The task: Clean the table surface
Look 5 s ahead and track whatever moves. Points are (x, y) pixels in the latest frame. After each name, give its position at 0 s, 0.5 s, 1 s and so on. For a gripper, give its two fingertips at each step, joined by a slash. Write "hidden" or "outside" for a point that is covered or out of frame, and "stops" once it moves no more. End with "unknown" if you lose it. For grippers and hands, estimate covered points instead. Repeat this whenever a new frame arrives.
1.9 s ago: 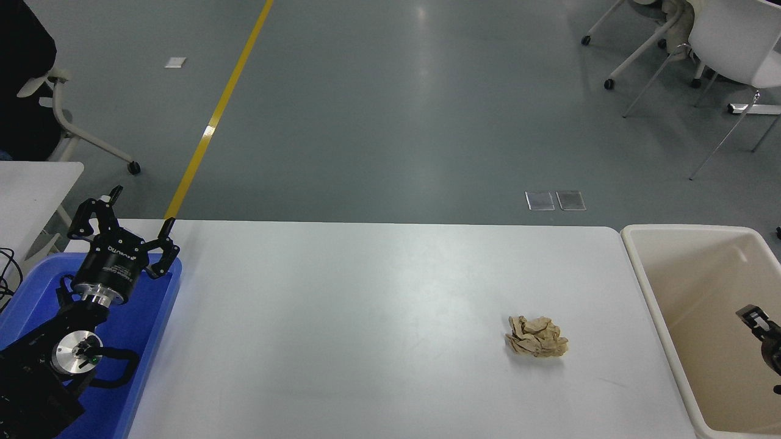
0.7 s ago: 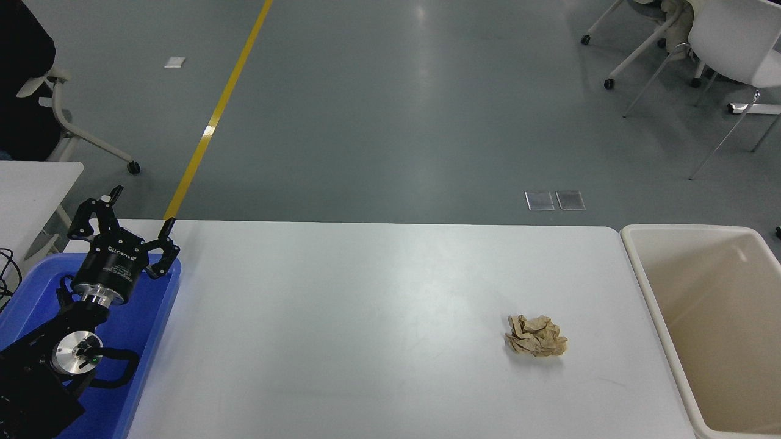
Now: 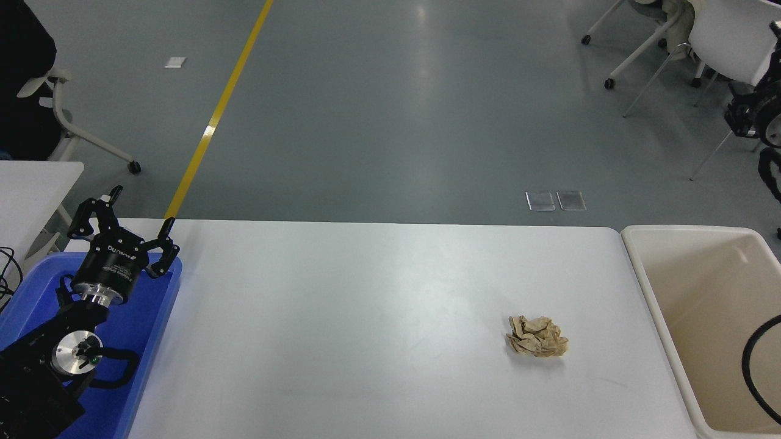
robot's right gripper: outside/(741, 70) (698, 42)/(662, 92) (662, 84)/(624, 127) (646, 127)/(608, 164) (648, 145)/(610, 180) (671, 135)/(632, 173) (685, 115)/(671, 160) (637, 128)/(663, 158) (557, 187)/(597, 185) (518, 273)/(550, 247) (543, 330)/(567, 295)

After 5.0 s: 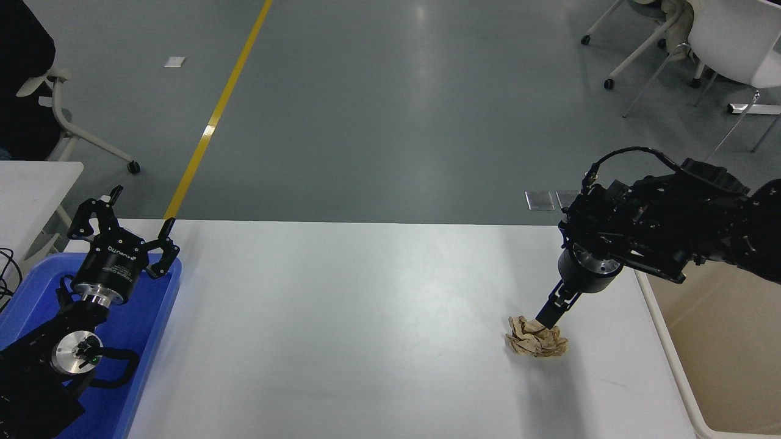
crumpled brown paper: (537, 338) (537, 338) (537, 338) (537, 338) (536, 337) (529, 331) (522, 265) (527, 200) (543, 139) (597, 113) (664, 138)
robot's right gripper: (543, 329)/(567, 295) (533, 356)/(555, 320) (522, 355)/(543, 319) (524, 358)/(544, 323) (531, 351)/(540, 336) (530, 347)/(530, 347) (519, 280)/(519, 280) (519, 207)/(519, 207) (532, 151)/(532, 151) (583, 117)/(583, 117) (654, 141)/(654, 141)

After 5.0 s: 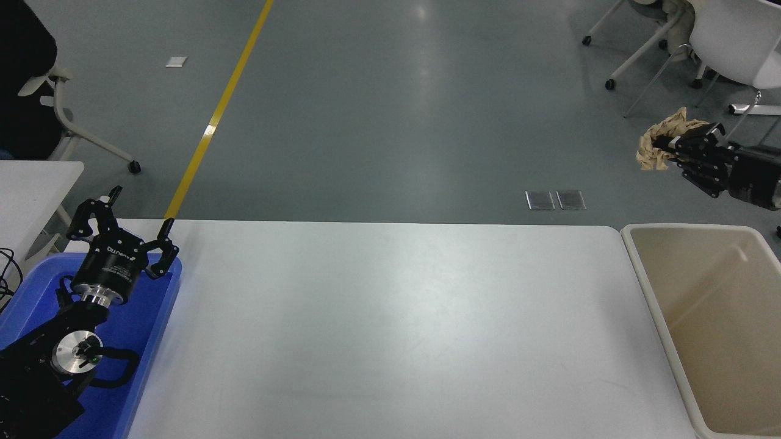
crumpled brown paper: (665, 139) (721, 184) (759, 209) (774, 220) (778, 228) (756, 267) (739, 300) (735, 313) hidden hidden hidden
robot's right gripper: (655, 142)/(655, 142) (716, 183)/(716, 183) (766, 208)/(766, 208) outside outside (767, 268)/(767, 268) (742, 304)/(742, 304) (742, 307)/(735, 319) (746, 294)/(722, 334) (738, 290)/(718, 332) (774, 245)/(750, 288)

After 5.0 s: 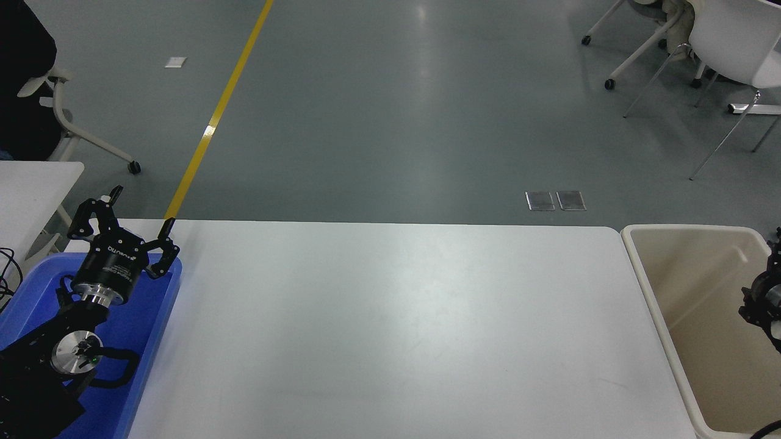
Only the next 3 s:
robot's right gripper: (777, 242)/(753, 286) outside/(776, 230) (755, 122)/(721, 167) (688, 107)/(659, 150) (631, 117)/(605, 157) (624, 155)/(594, 189) unknown

